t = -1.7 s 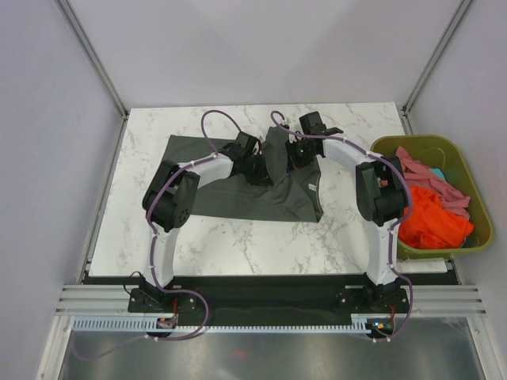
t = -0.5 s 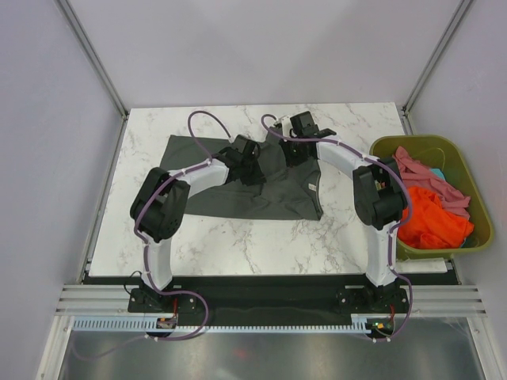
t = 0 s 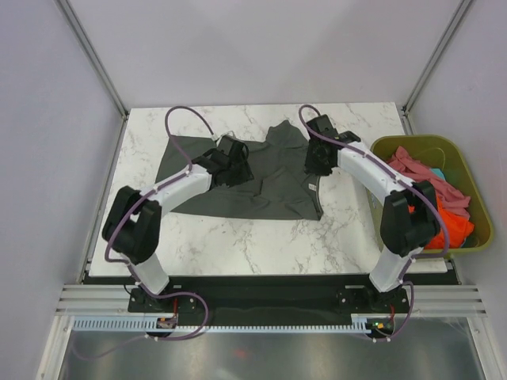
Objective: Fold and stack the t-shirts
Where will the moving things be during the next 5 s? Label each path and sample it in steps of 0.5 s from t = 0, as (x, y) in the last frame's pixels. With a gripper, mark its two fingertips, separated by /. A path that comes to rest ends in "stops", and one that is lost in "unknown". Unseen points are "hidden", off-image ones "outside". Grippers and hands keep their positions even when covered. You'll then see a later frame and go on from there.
robot's left gripper: (242, 181)/(253, 178) (218, 208)/(227, 204) (216, 209)/(225, 205) (216, 209)/(225, 204) (215, 205)/(226, 200) (190, 202)/(200, 194) (185, 216)/(194, 207) (179, 168)/(190, 159) (165, 149)/(174, 138) (171, 144)/(178, 137) (176, 140)/(181, 136)
robot's right gripper: (308, 173)/(315, 175) (316, 212)/(322, 215) (315, 216)/(320, 219) (322, 218)/(322, 218) (321, 211)/(325, 212) (312, 206)/(315, 206) (324, 222)/(327, 223) (311, 173)/(319, 173) (293, 127)/(304, 126) (291, 129)/(301, 128) (292, 126)/(292, 126)

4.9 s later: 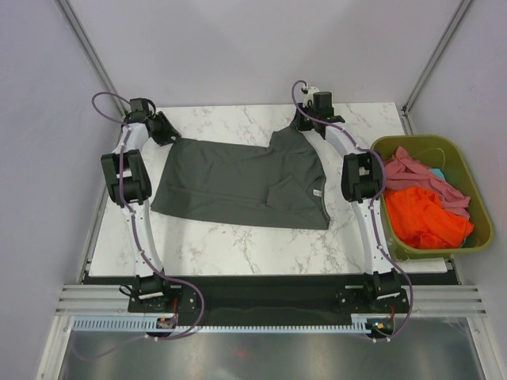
robot's left gripper: (175, 141)/(181, 136) (177, 141)/(177, 141) (165, 136)/(170, 130) (175, 143)/(177, 136) (175, 143)/(177, 136) (176, 141)/(176, 141) (170, 151)/(170, 151) (167, 154)/(167, 154) (173, 138)/(173, 138) (173, 142)/(173, 142) (169, 145)/(169, 145)
robot's right gripper: (291, 126)/(292, 126) (292, 126)/(292, 126) (289, 111)/(289, 111) (273, 127)/(273, 127) (278, 127)/(278, 127) (281, 128)/(281, 128) (283, 139)/(283, 139) (284, 139)/(284, 139) (294, 121)/(294, 121) (304, 125)/(304, 125) (306, 133)/(306, 133)

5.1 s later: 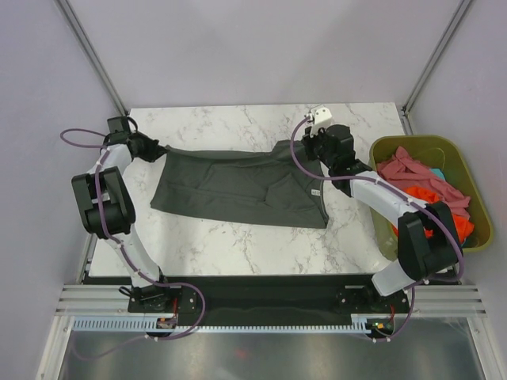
robot's left gripper: (167, 150)/(167, 150) (164, 162)/(164, 162) (165, 173)/(165, 173) (164, 182)/(164, 182) (160, 189)/(164, 184) (163, 173)/(168, 166) (171, 171)/(176, 165) (169, 173)/(174, 167) (166, 174)/(171, 167) (161, 168)/(169, 159) (184, 179)/(192, 171)
robot's right gripper: (303, 140)/(303, 140) (308, 158)/(308, 158) (307, 182)/(307, 182) (312, 187)/(312, 187) (307, 209)/(311, 208) (298, 190)/(304, 189) (315, 166)/(323, 168) (321, 172)/(321, 172) (322, 167)/(322, 167) (318, 154)/(325, 156) (284, 169)/(293, 169)

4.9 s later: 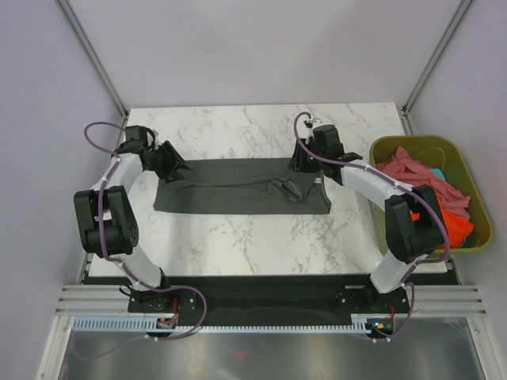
robot's right gripper: (290, 165)/(297, 165) (278, 180)/(290, 182) (276, 179)/(288, 181) (270, 177)/(281, 179) (270, 181)/(280, 183) (266, 185)/(275, 188) (270, 185)/(280, 187) (270, 183)/(284, 187) (268, 179)/(281, 183) (262, 174)/(275, 178) (255, 182)/(267, 186)

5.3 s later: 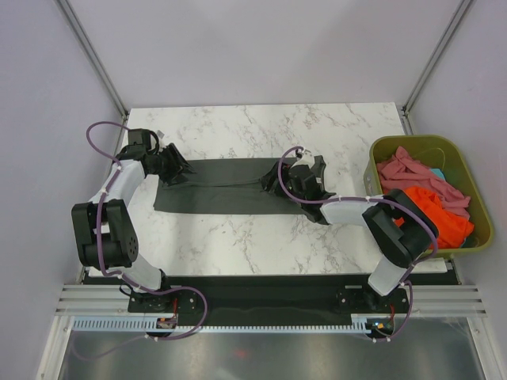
robot's left gripper: (188, 179)/(196, 172) (188, 179)/(196, 172) (188, 179)/(196, 172) (188, 179)/(196, 172) (188, 179)/(196, 172) (190, 179)/(198, 172) (200, 179)/(208, 173) (242, 182)/(250, 179) (264, 189)/(273, 187) (257, 186)/(265, 185) (250, 191)/(258, 189)
robot's right gripper: (261, 180)/(277, 184) (262, 175)/(280, 180) (263, 174)/(281, 180) (263, 174)/(280, 180) (257, 176)/(273, 180) (254, 180)/(269, 183) (255, 191)/(263, 191) (270, 187)/(283, 188) (298, 175)/(307, 178) (288, 174)/(294, 176) (272, 187)/(275, 188)

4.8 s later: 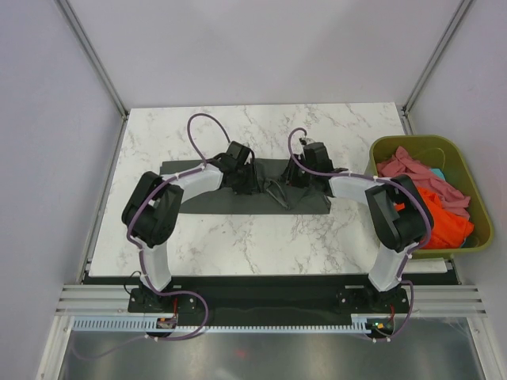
dark grey t-shirt: (243, 186) (243, 186) (243, 186) (242, 186) (242, 186) (243, 185) (246, 178) (250, 173) stops
robot's left gripper: (252, 192)/(260, 191) (254, 185)/(263, 182) (262, 189)/(268, 187) (258, 192)/(264, 190) (252, 182)/(260, 179) (218, 171)/(226, 167) (192, 168)/(200, 162) (180, 163)/(189, 158) (179, 173)/(188, 167) (175, 175)/(183, 169) (169, 177)/(178, 171)
robot's right gripper: (279, 181)/(283, 181) (276, 191)/(278, 191) (278, 183)/(280, 183) (292, 186)/(294, 186) (310, 164)/(316, 165) (316, 165)/(317, 165) (318, 148)/(318, 148) (314, 138)/(321, 140) (304, 140)/(304, 140) (281, 169)/(281, 169) (282, 167)/(284, 167)

